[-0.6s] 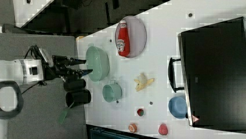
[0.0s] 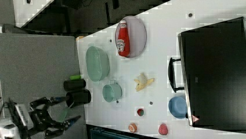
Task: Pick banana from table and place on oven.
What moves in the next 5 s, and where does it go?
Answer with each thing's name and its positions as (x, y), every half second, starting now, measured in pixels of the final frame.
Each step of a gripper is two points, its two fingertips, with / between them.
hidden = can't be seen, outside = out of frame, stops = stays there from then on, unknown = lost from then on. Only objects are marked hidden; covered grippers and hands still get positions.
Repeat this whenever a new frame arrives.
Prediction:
peeled toy banana: (143, 82) (143, 82) (143, 82) (143, 82) (141, 85) (140, 88) (139, 90) (139, 90) (139, 90) (139, 90) hidden
black two-finger gripper: (68, 98)/(81, 116) (92, 89)/(104, 105) (116, 80)/(126, 94) (134, 72)/(143, 83) (141, 75)/(147, 83) (147, 78)/(151, 83) (142, 79)/(144, 82) (120, 80)/(122, 83) (125, 75)/(127, 80) (138, 68)/(142, 73) (167, 80)/(171, 86)

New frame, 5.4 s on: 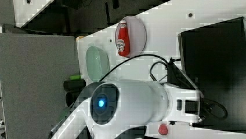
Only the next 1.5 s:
black two-finger gripper: (197, 100)/(200, 107) (159, 92)/(165, 103) (121, 83)/(130, 100) (100, 79)/(111, 98)

